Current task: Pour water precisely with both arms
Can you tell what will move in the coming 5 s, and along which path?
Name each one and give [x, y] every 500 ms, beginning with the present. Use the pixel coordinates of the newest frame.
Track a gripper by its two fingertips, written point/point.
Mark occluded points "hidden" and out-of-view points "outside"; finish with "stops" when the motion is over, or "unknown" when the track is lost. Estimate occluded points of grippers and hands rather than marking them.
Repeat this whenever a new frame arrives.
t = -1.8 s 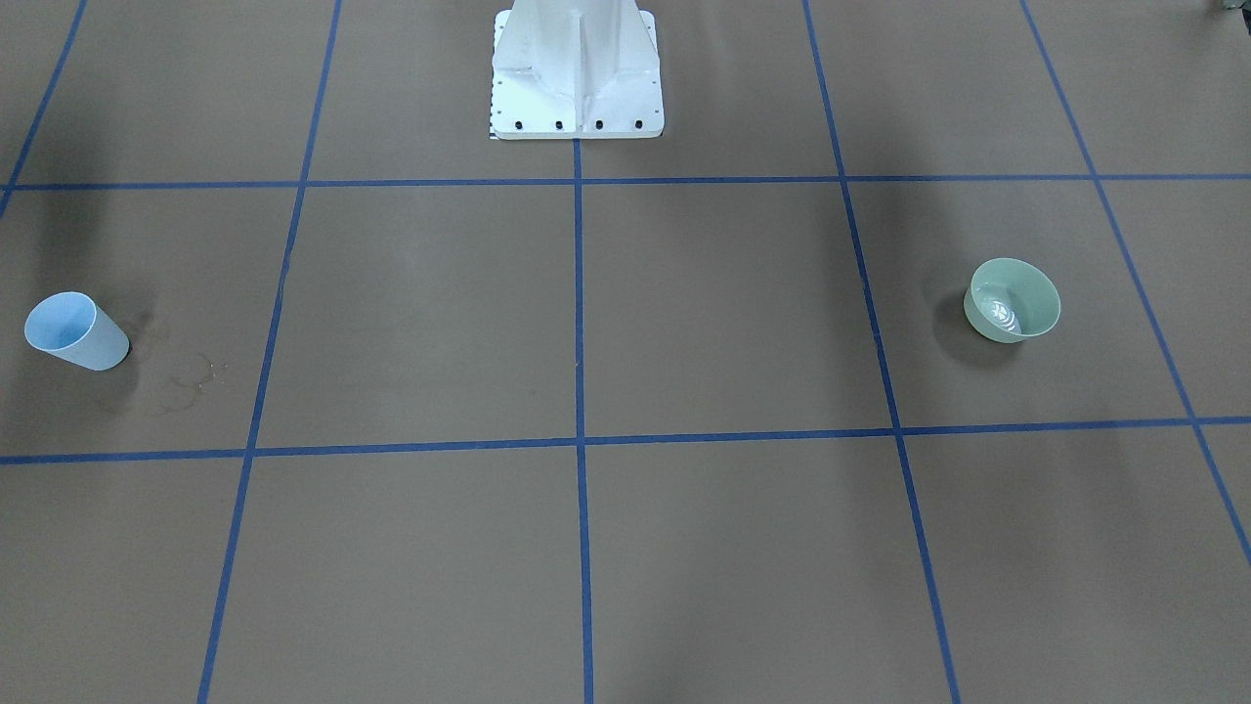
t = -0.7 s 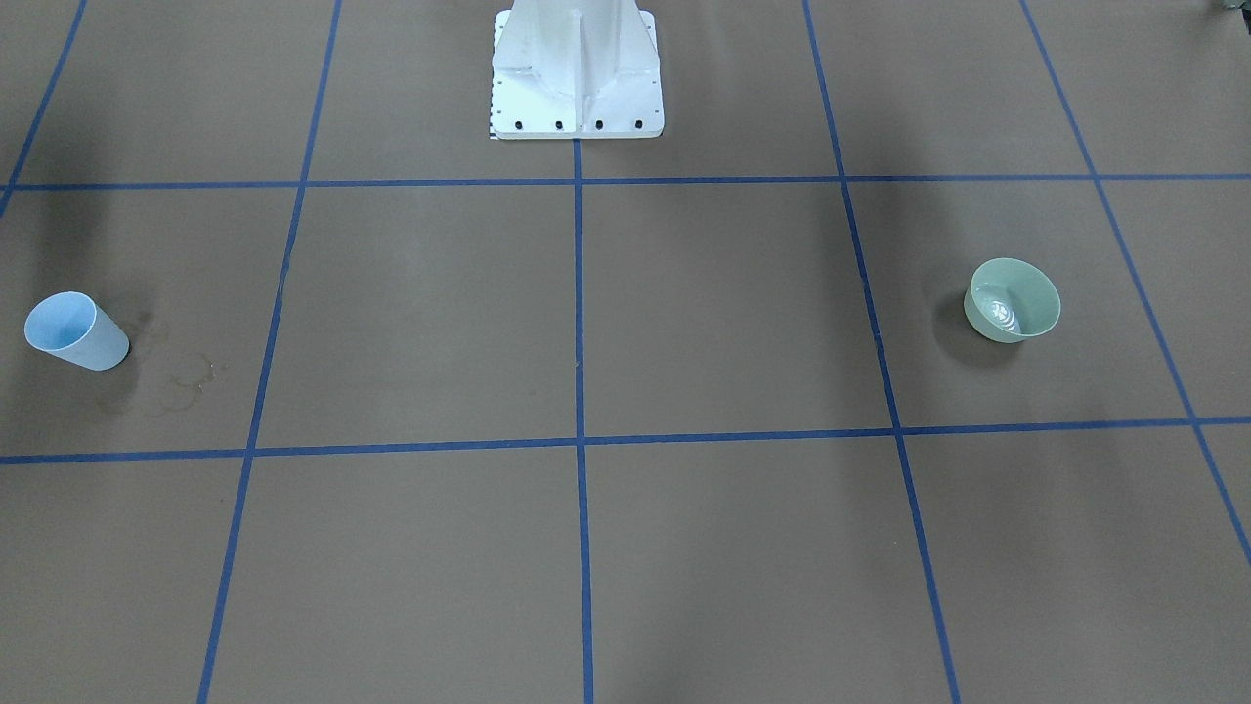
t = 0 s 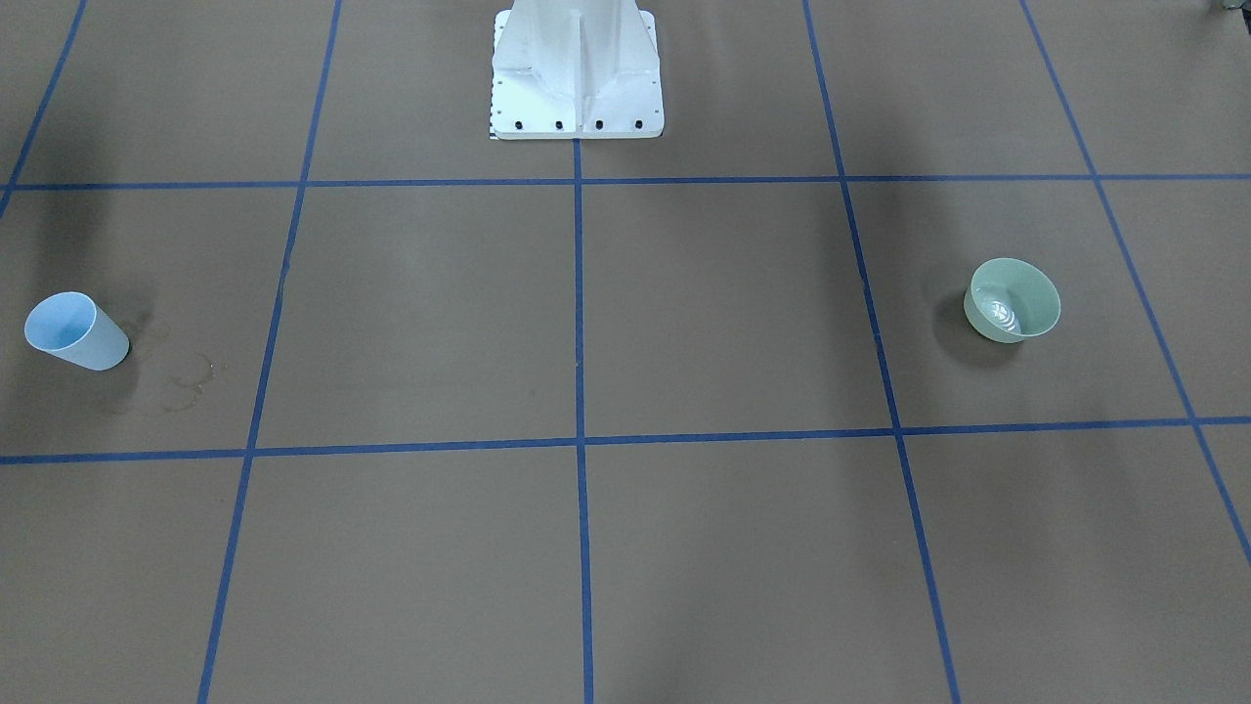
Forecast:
pale green bowl: [1013, 301] [1013, 301] [1013, 301] [1013, 301] [1013, 301] [1013, 301] [980, 305] [941, 311] [764, 311] [584, 311] [582, 319]
robot's left gripper: outside outside/[1218, 233] [1173, 273]/[1110, 265] [1128, 288]/[1068, 281] [1097, 300]/[1039, 291] [1074, 306]/[1023, 297] [1049, 306]/[1030, 303] [985, 307]/[984, 307] [761, 283]/[759, 283] [629, 302]/[628, 302] [620, 310]/[618, 310]

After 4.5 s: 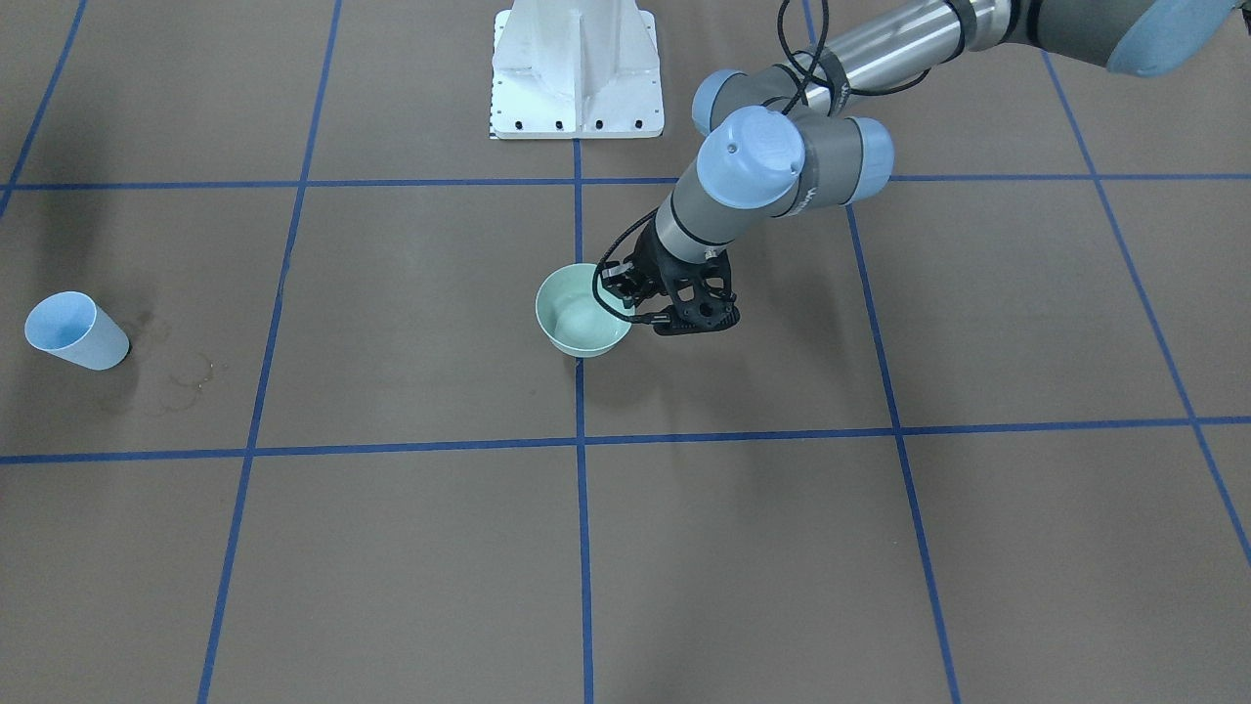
robot's left gripper: [630, 301]/[629, 302] [619, 310]/[618, 310] [621, 317]/[620, 317] [626, 320]/[605, 322] [652, 307]/[591, 310] [657, 306]/[594, 308] [658, 306]/[595, 308] [664, 303]/[602, 305] stops
robot's right gripper: outside outside outside outside outside outside [30, 255]/outside [77, 276]/[5, 315] [93, 302]/[22, 342] [107, 311]/[36, 351] [112, 317]/[48, 354]

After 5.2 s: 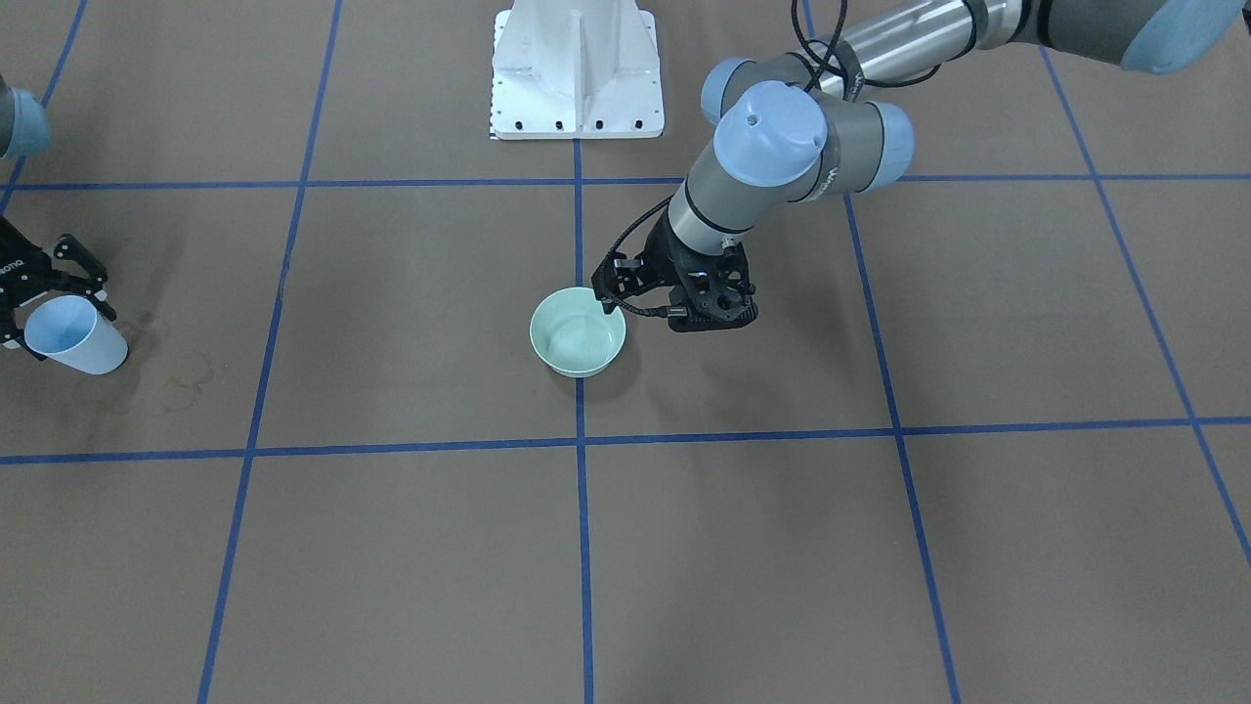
light blue cup: [74, 334] [74, 334] [78, 336] [83, 339] [172, 331] [292, 319] [410, 307] [464, 298] [518, 289] [522, 295] [518, 309]
robot's left gripper: [669, 303]/[606, 306] [668, 303]/[606, 306] [668, 303]/[606, 306] [668, 302]/[605, 304] [681, 301]/[618, 303] [734, 311]/[674, 315] [830, 321]/[770, 322] [864, 328]/[805, 326] [871, 327]/[812, 326] [881, 326]/[823, 326] [896, 324]/[839, 325]
robot's right gripper: [112, 318]/[48, 354] [111, 319]/[47, 354] [109, 320]/[47, 354] [113, 328]/[61, 358] [156, 345]/[105, 375] [275, 339]/[224, 369] [436, 300]/[388, 328] [501, 275]/[456, 301] [538, 275]/[499, 302] [534, 286]/[504, 315] [530, 296]/[516, 328]

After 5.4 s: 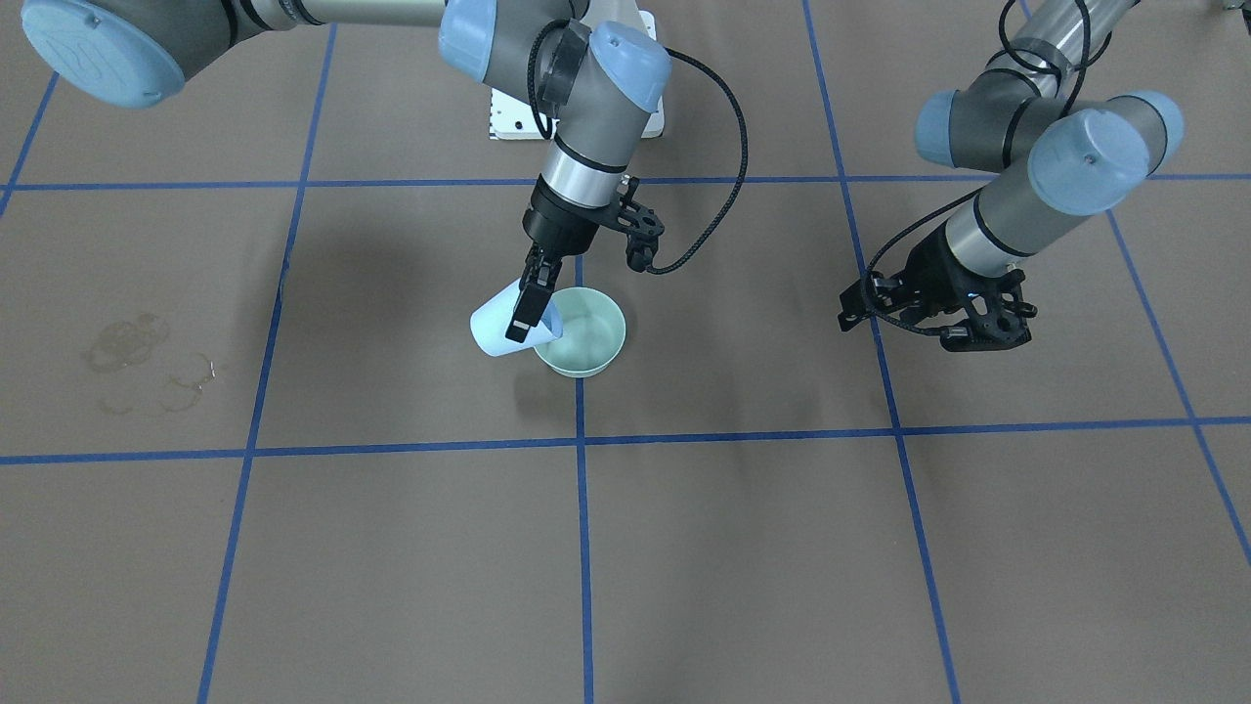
light blue cup: [514, 321] [520, 320] [525, 318] [521, 312] [514, 308] [496, 314] [453, 319] [350, 319] [252, 320] [162, 323] [72, 326]
robot's right gripper: [520, 303]/[515, 335] [521, 304]/[529, 337] [515, 302]/[534, 335] [507, 299]/[538, 332] [500, 292]/[536, 324] [501, 288]/[535, 319] [462, 313]/[475, 348] [343, 303]/[310, 343] [222, 294]/[167, 330] [121, 298]/[56, 321] [82, 326]/[23, 338]

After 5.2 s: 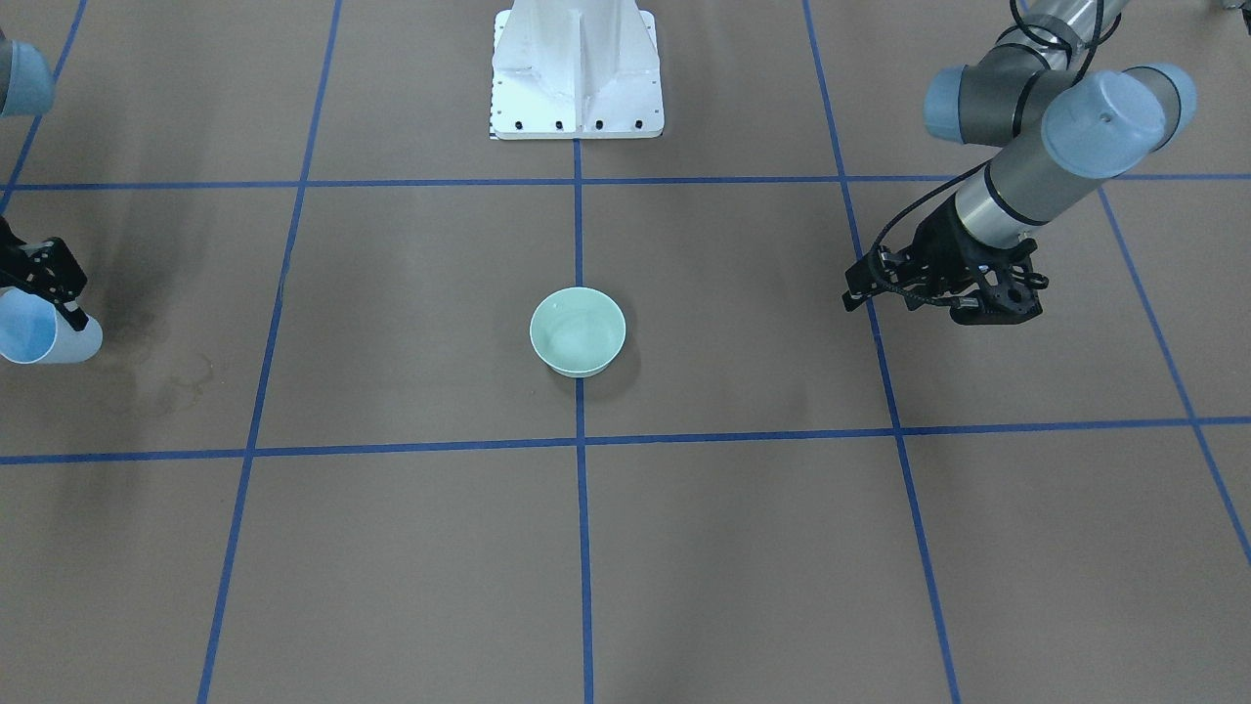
light blue cup: [43, 327] [46, 337] [49, 347] [52, 353] [58, 350] stops
robot's left gripper: [904, 306]/[847, 305] [905, 305]/[848, 304] [905, 305]/[848, 304] [905, 305]/[848, 304] [906, 306]/[849, 305] [906, 305]/[848, 305] [903, 304]/[846, 304] [830, 300]/[769, 302] [711, 319]/[648, 322] [663, 320]/[606, 324] [636, 323]/[618, 324]
robot's right gripper: [74, 336]/[17, 345] [45, 359]/outside [67, 357]/[11, 361] [89, 356]/[34, 362] [95, 355]/[41, 361] [99, 336]/[24, 345] [34, 309]/outside outside outside outside outside

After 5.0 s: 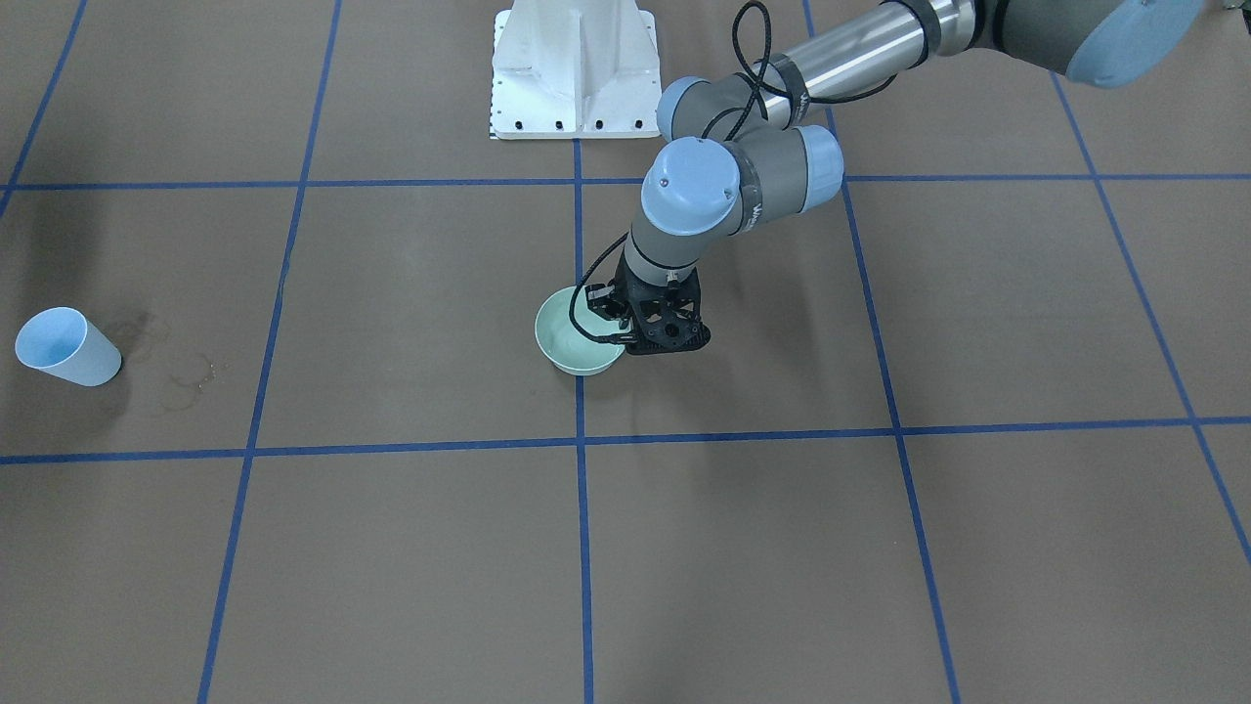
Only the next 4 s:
pale green bowl: [582, 330] [681, 319] [780, 307] [870, 301] [939, 307] [1008, 312] [1038, 316] stops
robot's left gripper: [635, 322]/[618, 324] [616, 321]/[615, 321] [726, 315]/[724, 315] [945, 300]/[943, 299] [1057, 311]/[1056, 311] [1076, 315]/[1075, 315] [1075, 313]/[1073, 313] [1099, 309]/[1050, 305] [1186, 281]/[1119, 277]

